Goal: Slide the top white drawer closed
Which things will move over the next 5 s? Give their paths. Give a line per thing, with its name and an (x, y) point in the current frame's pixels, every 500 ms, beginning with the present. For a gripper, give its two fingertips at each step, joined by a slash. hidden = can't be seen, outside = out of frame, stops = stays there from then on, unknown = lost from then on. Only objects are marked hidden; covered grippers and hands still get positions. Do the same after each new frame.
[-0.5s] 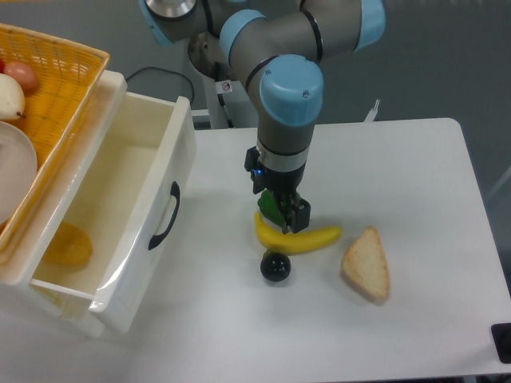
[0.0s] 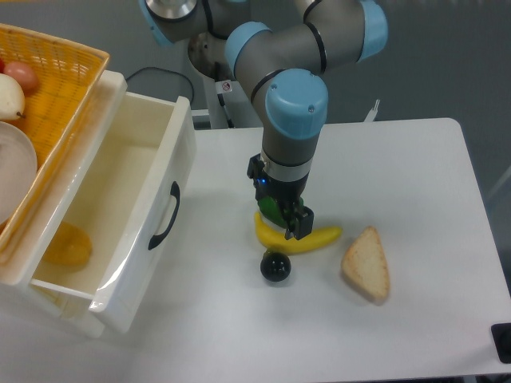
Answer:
white drawer with black handle: (118, 207) (118, 207) (118, 207) (118, 207) (118, 207) (118, 207) (118, 207) (118, 207) (118, 207) (115, 206) (107, 204)
gripper: (289, 235)/(262, 199) (293, 240)/(264, 205) (299, 249)/(261, 225) (276, 254)/(236, 234) (262, 255)/(221, 236) (252, 258)/(212, 237) (248, 260)/(208, 238) (239, 260)/(200, 238) (235, 260)/(196, 237) (230, 259)/(191, 236) (224, 257)/(186, 233)

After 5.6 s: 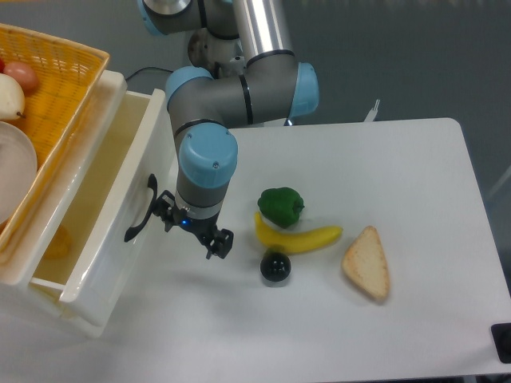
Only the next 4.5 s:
white drawer with black handle: (95, 201) (86, 199) (76, 197) (71, 195) stops
gripper: (209, 253)/(172, 228) (199, 249)/(162, 223) (188, 247)/(152, 220) (183, 246)/(146, 220) (186, 248)/(150, 222) (186, 248)/(150, 222) (221, 253)/(188, 223) (280, 247)/(251, 213) (326, 228)/(300, 193) (344, 216)/(330, 178)

